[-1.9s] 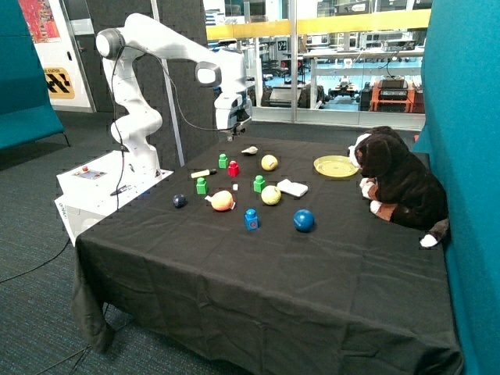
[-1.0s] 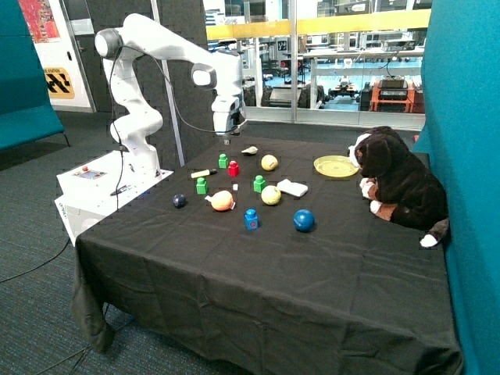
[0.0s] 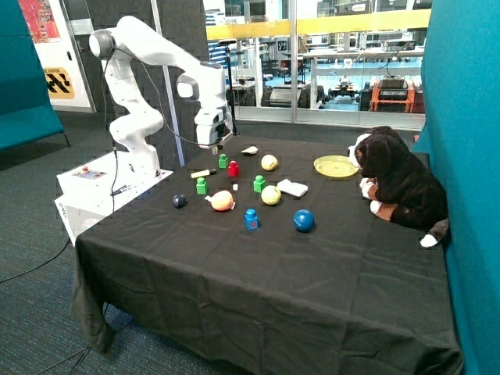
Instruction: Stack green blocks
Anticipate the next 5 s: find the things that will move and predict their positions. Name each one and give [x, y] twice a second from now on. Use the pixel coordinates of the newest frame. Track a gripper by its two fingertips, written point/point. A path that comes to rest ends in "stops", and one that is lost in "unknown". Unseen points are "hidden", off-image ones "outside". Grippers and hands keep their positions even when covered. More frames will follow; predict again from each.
gripper: [217, 154]/[221, 151] [210, 161]/[216, 155] [207, 165]/[213, 159] [208, 169]/[212, 164] [203, 172]/[208, 167] [200, 175]/[204, 170] [195, 179]/[199, 174] [195, 180]/[199, 175] [198, 180]/[202, 175] stops

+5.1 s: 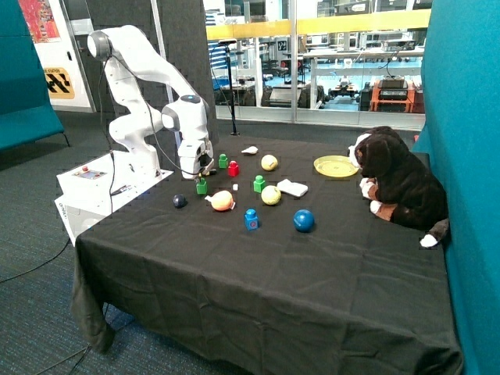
green toy block: [202, 186] [202, 186] [202, 186] [202, 186] [202, 186] [202, 186] [202, 187] [203, 185] [208, 173] [222, 161] [237, 148]
gripper: [199, 182]/[203, 177] [201, 183]/[205, 178] [200, 184]/[204, 179] [199, 183]/[204, 178] [198, 183]/[202, 178] [198, 183]/[202, 179] [200, 183]/[203, 180] [201, 182]/[204, 179] [207, 167]/[209, 165] [220, 152]/[221, 150] [236, 143]/[238, 141]

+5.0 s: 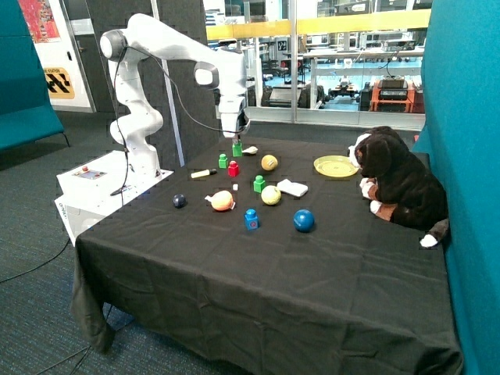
green toy block: [237, 148] [244, 150] [250, 152] [255, 155] [255, 160] [256, 164] [257, 165] [257, 167] stops
gripper: [236, 143]/[238, 141] [244, 144]/[245, 142] [250, 146]/[251, 143] [254, 149]/[256, 146] [255, 155]/[256, 152] [256, 159]/[257, 156] [257, 160]/[259, 157] [257, 163]/[258, 160] stops

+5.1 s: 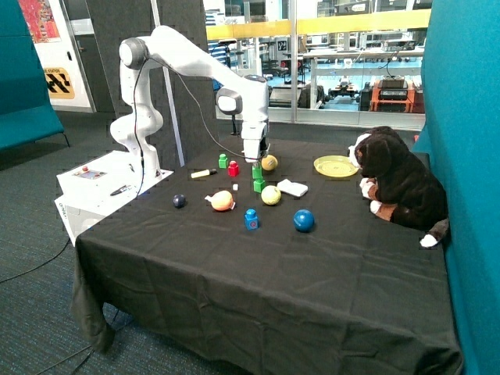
gripper: [257, 166]/[258, 163] [258, 165]/[259, 163] [258, 167]/[259, 164] [259, 169]/[260, 166] [259, 168]/[260, 165] [259, 169]/[260, 165] [257, 166]/[259, 159] [251, 153]/[252, 145] [241, 145]/[241, 139] [238, 141]/[237, 137] [238, 140]/[235, 136]

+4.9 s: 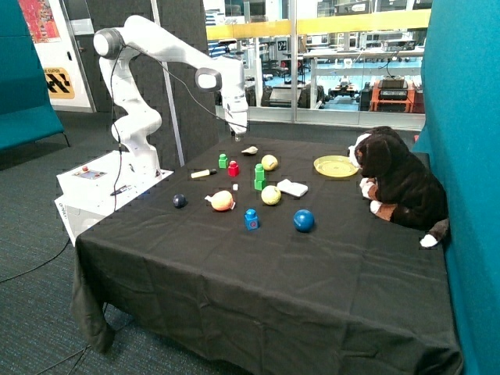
gripper: [238, 140]/[235, 137] [241, 139]/[236, 135] [245, 137]/[240, 134] [247, 143]/[243, 139] [245, 149]/[243, 144] [240, 152]/[238, 147] [233, 151]/[232, 146] [225, 149]/[225, 145] [223, 149]/[223, 144] [223, 151]/[223, 146] [224, 154]/[224, 150]

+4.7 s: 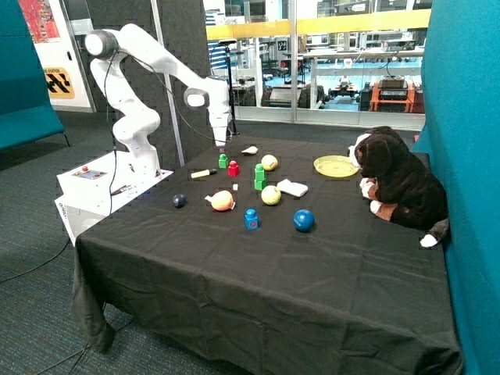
green toy block: [223, 162] [223, 162] [223, 162] [223, 162] [223, 162] [223, 162] [223, 162] [223, 162] [223, 162] [223, 154] [223, 145]
gripper: [223, 152]/[223, 147] [224, 155]/[224, 151] [224, 158]/[224, 153] [223, 160]/[223, 156] [223, 161]/[223, 156] [224, 160]/[224, 156] [224, 160]/[224, 157] [224, 160]/[224, 158] [224, 160]/[224, 158] [224, 156]/[225, 153] [223, 141]/[223, 139]

